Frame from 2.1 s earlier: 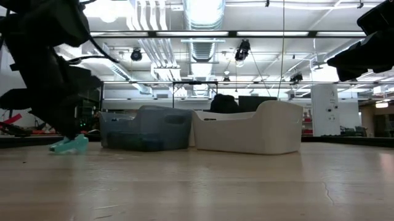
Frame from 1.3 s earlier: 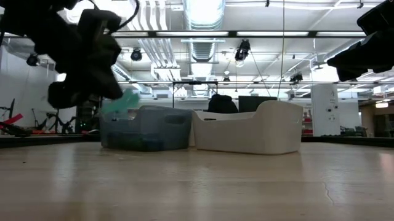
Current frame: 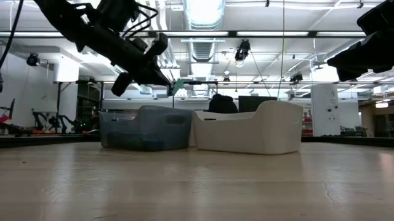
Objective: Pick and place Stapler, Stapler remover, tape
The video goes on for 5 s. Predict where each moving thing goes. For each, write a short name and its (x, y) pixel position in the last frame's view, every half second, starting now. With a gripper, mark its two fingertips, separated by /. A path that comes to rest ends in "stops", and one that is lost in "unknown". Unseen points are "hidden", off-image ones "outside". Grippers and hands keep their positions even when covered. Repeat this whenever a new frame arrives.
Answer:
teal stapler: (176, 87) (189, 101) hidden hidden hidden hidden hidden hidden hidden hidden hidden
robot's left gripper: (168, 81)/(168, 81) (180, 93)/(180, 93) (183, 104)/(184, 104) (194, 84)/(196, 81) (131, 54)/(131, 51) (37, 88)/(36, 88) (12, 101)/(1, 97) outside outside outside outside

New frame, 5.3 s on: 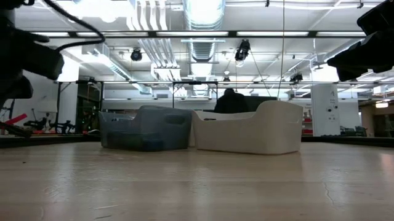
pale green stapler: hidden hidden hidden hidden hidden hidden (18, 141) (61, 114) (113, 92) (144, 79) hidden
robot's left gripper: outside outside outside outside outside outside outside (51, 101)/(51, 101) (95, 86)/(95, 86) (163, 64)/(163, 64) (186, 86)/(186, 86)

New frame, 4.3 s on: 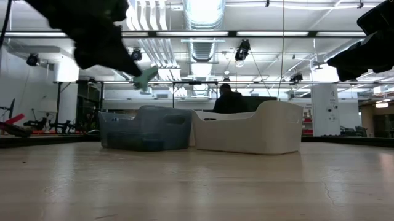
robot's left gripper: (140, 71)/(140, 71) (178, 74)/(178, 74) (186, 105)/(187, 104) (190, 72)/(190, 72) (141, 31)/(141, 30) (98, 11)/(97, 10) (85, 25)/(84, 23) (87, 32)/(86, 31) stops

